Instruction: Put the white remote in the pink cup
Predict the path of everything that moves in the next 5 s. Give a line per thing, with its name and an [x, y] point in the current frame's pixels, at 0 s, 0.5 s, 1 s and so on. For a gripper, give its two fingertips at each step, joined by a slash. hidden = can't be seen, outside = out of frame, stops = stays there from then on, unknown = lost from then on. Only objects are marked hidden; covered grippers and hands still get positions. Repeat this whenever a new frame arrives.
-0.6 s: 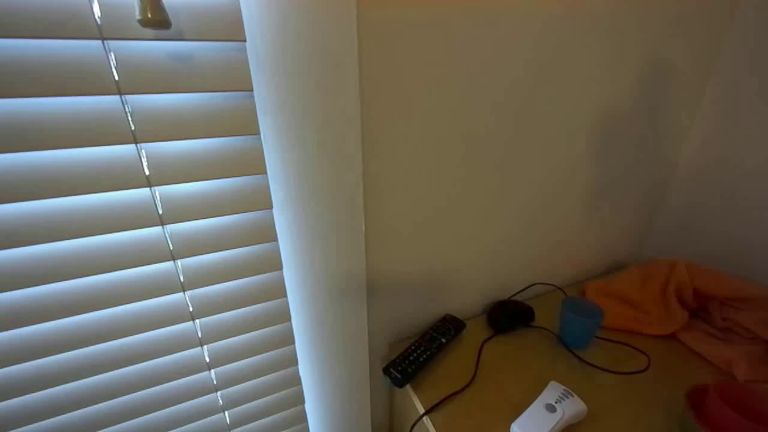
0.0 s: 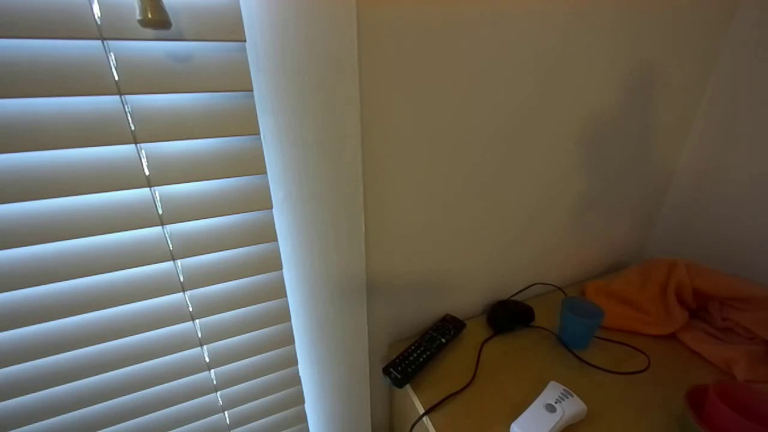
white remote: [547, 415] [547, 415] [547, 415] [547, 415] [547, 415] [562, 401] [593, 370] [629, 342] [743, 362] [766, 380] [767, 378]
black robot gripper: outside outside [665, 382]/[754, 398] [593, 388]/[676, 415] [541, 395]/[604, 430] [545, 384]/[595, 416] [577, 355]/[621, 385] [615, 329]/[652, 356] [727, 348]/[766, 372] [750, 364]/[767, 391] [756, 360]/[767, 386]

